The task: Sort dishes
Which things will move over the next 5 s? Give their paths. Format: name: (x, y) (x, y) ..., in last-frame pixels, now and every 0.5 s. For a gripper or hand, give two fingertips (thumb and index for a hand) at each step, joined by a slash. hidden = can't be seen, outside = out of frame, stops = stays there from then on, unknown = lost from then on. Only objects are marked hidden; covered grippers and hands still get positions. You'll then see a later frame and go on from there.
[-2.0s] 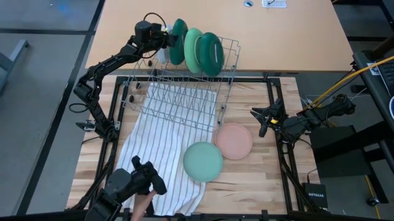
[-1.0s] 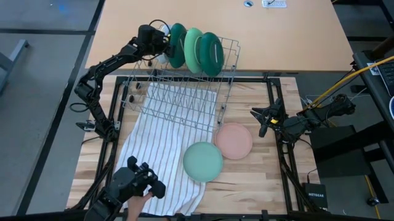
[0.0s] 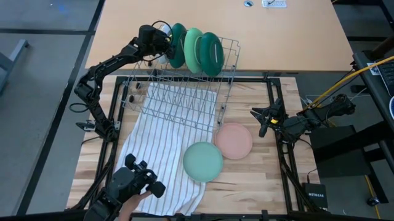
dark green plate: (177, 45) (177, 44) (175, 44) (173, 44) (173, 42) (172, 42) (171, 44) (169, 45) stops
hand on the left: (151, 192)/(134, 182) (146, 192)/(128, 180) (147, 192)/(127, 181) (147, 192)/(127, 181) (138, 192)/(120, 178) (126, 193)/(112, 175) (124, 193)/(111, 176) (114, 182)/(106, 174) (121, 214)/(116, 211) outside outside
robot's left gripper: (171, 43)/(174, 45) (168, 40)/(171, 42) (167, 42)/(170, 44) (165, 41)/(168, 43) (165, 41)/(168, 43) (165, 42)/(168, 43) (164, 41)/(170, 44) (155, 31)/(168, 38) (162, 48)/(173, 57) (183, 94)/(187, 106) (196, 136)/(193, 152)
robot's right gripper: (251, 112)/(252, 109) (251, 112)/(252, 109) (251, 112)/(252, 109) (251, 112)/(252, 109) (248, 124)/(248, 121) (248, 131)/(248, 128) stops

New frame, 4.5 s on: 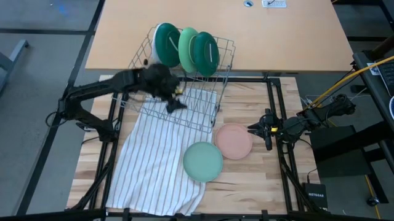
sage green plate: (203, 161) (203, 161) (203, 161) (203, 161) (203, 161) (203, 161) (204, 158) (204, 159) (211, 166) (221, 160) (223, 117)
robot's left gripper: (183, 94)/(187, 106) (196, 136)/(193, 152) (207, 170)/(202, 187) (200, 180)/(196, 196) (199, 169)/(196, 185) (198, 169)/(195, 182) (198, 169)/(196, 176) (198, 175)/(198, 176) (206, 182)/(206, 182) (212, 179)/(212, 179) (220, 130)/(220, 130)

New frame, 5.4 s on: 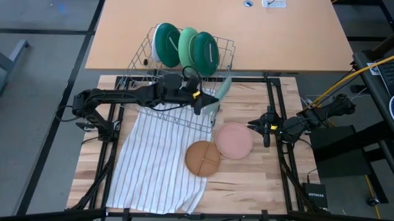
sage green plate: (218, 96) (210, 90) (203, 88) (199, 94) (199, 97) (198, 97) (197, 96) stops
robot's left gripper: (218, 101)/(218, 101) (210, 91)/(210, 91) (199, 88)/(199, 88) (197, 94)/(197, 94) (197, 98)/(197, 98) (195, 97)/(196, 96) (190, 88)/(190, 88) (190, 107)/(189, 111) (182, 160)/(180, 166) (195, 174)/(193, 181) (211, 168)/(210, 175)
robot's right gripper: (248, 126)/(248, 123) (248, 126)/(248, 124) (248, 126)/(249, 124) (248, 126)/(249, 124) (247, 126)/(248, 123) (244, 129)/(244, 126) (243, 130)/(244, 127) stops

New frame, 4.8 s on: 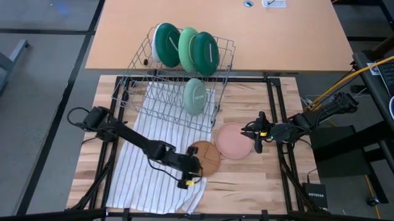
brown divided plate: (203, 158) (203, 158) (203, 158) (203, 159) (204, 162) (204, 162) (204, 162) (203, 161) (203, 161) (190, 142) (172, 117)
robot's left gripper: (202, 170)/(201, 176) (225, 161)/(224, 168) (226, 150)/(226, 156) (216, 159)/(216, 166) (211, 171)/(212, 177) (212, 171)/(214, 177) (208, 177)/(209, 183) (203, 175)/(204, 181) (203, 179)/(204, 181) (211, 185)/(211, 186) (198, 156)/(198, 156)

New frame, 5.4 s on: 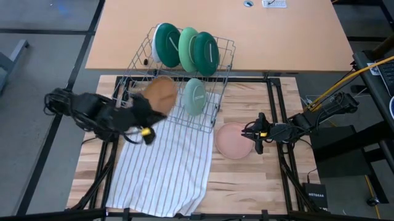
brown divided plate: (159, 97) (154, 93) (166, 86) (178, 84) (179, 84) (180, 85) (180, 86) (179, 89) (178, 92) (173, 92) (173, 93)
robot's left gripper: (168, 116)/(168, 116) (157, 101)/(157, 101) (163, 94)/(163, 94) (178, 89)/(178, 89) (178, 84)/(178, 84) (180, 87)/(180, 87) (180, 89)/(180, 89) (180, 94)/(181, 95) (177, 93)/(179, 97) (170, 82)/(172, 86) (168, 89)/(170, 92)

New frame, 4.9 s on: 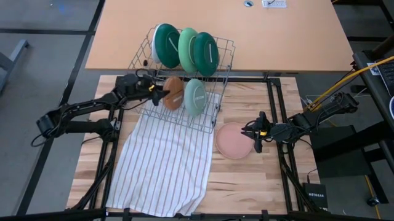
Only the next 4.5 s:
robot's left gripper: (168, 87)/(170, 91) (167, 87)/(170, 91) (165, 90)/(166, 95) (184, 121)/(181, 131) (220, 148)/(218, 158) (230, 157)/(227, 165) (227, 151)/(225, 159) (223, 148)/(222, 156) (223, 149)/(222, 153) (227, 160)/(227, 160)

